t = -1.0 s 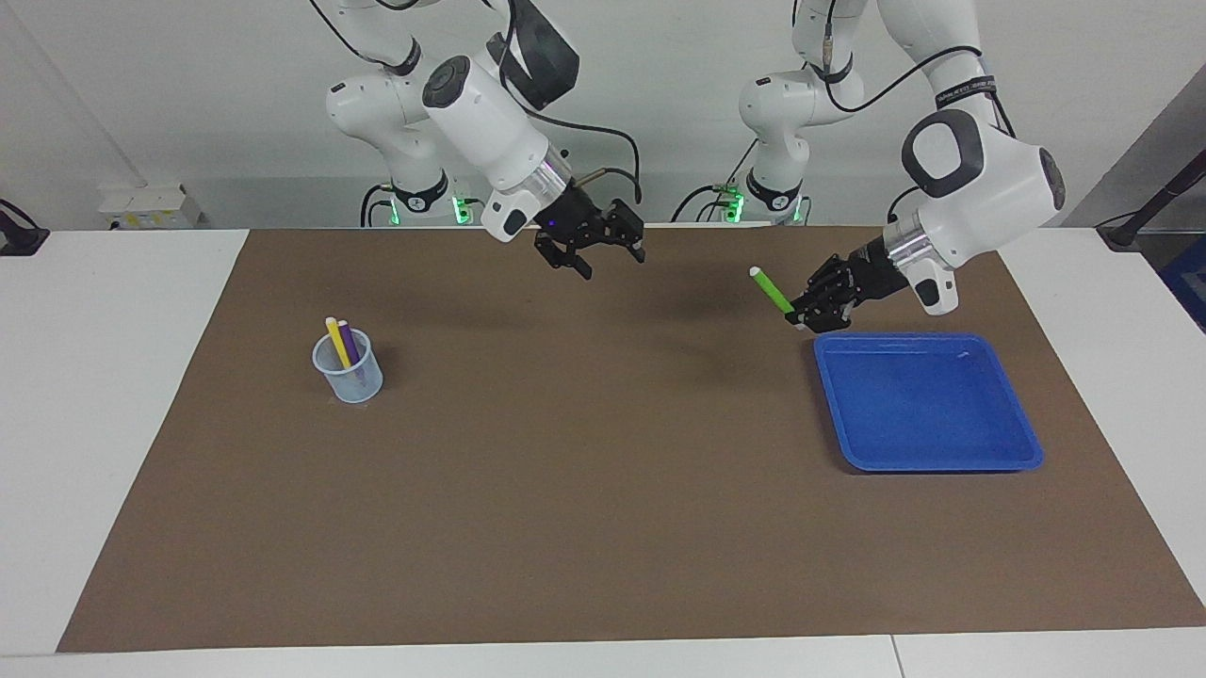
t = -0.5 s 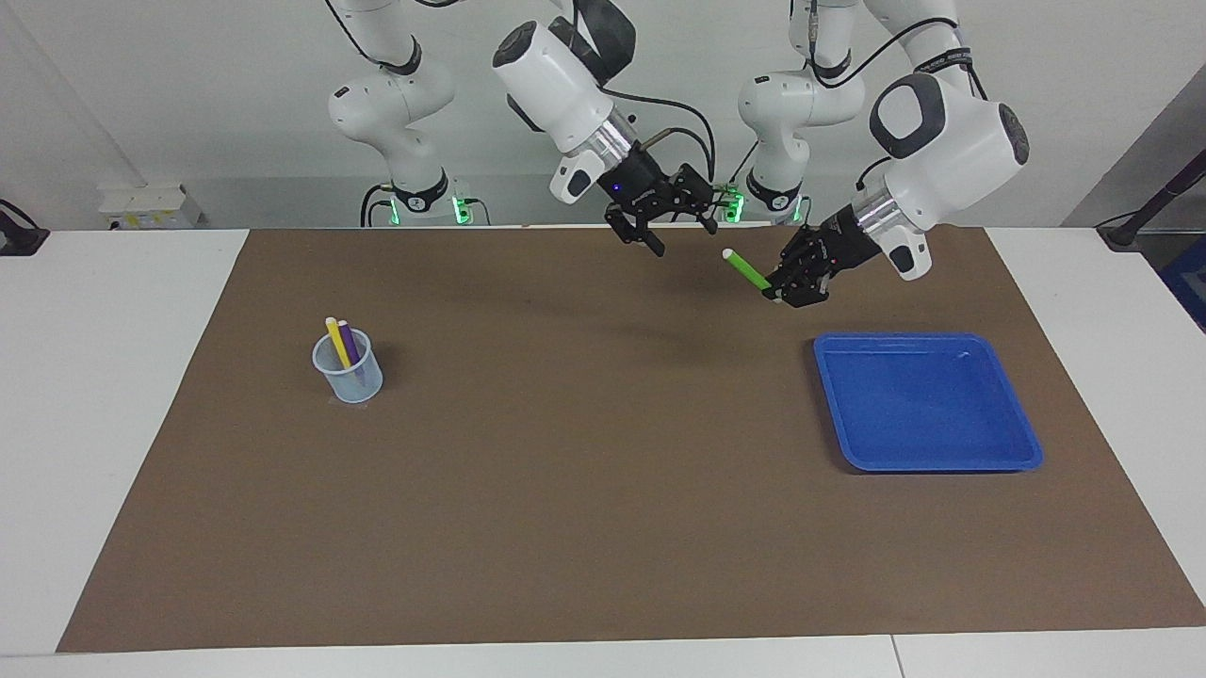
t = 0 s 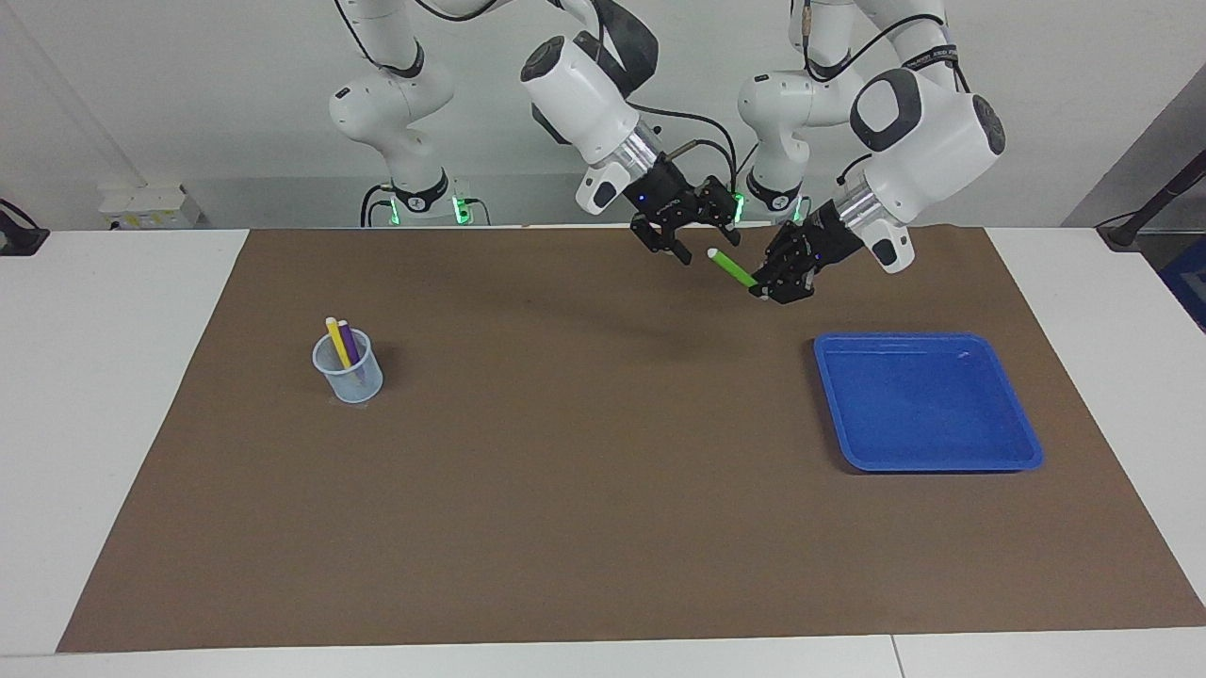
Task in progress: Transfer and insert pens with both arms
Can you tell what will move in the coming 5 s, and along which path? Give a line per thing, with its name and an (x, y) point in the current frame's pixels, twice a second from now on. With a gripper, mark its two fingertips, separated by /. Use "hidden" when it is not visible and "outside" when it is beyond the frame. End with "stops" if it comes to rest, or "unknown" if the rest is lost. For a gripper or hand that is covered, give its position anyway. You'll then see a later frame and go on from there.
green pen: (739, 273) (739, 273) (737, 271) (737, 271) (714, 285) (618, 290) (466, 280) (360, 309) (338, 338) (344, 354) (345, 374)
robot's left gripper: (753, 296)/(752, 286) (754, 293)/(753, 284) (750, 293)/(749, 284) (751, 293)/(749, 284) (752, 296)/(750, 275) (756, 297)/(752, 264) (759, 294)/(768, 267) (812, 290)/(845, 283) (865, 284)/(913, 282) (891, 287)/(944, 283) (909, 271)/(966, 267)
robot's right gripper: (691, 261)/(736, 243) (704, 265)/(734, 254) (718, 261)/(728, 257) (718, 261)/(728, 257) (696, 276)/(706, 272) (605, 281)/(615, 276) (442, 278)/(452, 272) (346, 304)/(355, 297) (320, 329)/(329, 321) (328, 330)/(341, 318) (306, 335)/(351, 298)

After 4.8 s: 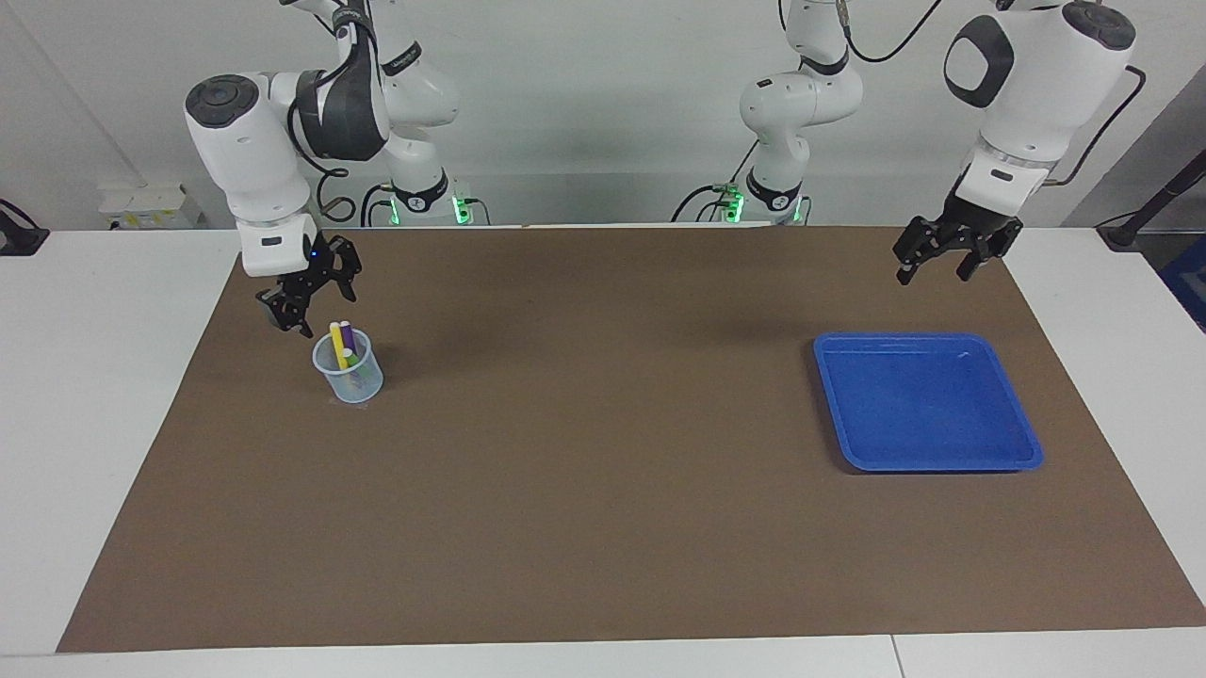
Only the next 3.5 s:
robot's left gripper: (905, 281)/(960, 276) (919, 241)/(979, 239) (916, 232)/(980, 231) (916, 241)/(979, 239) stops
robot's right gripper: (311, 334)/(348, 303) (312, 334)/(357, 296) (318, 310)/(372, 278) (335, 317)/(395, 288) (328, 315)/(390, 286) (322, 312)/(386, 285) (314, 311)/(379, 287) (287, 290)/(355, 268)

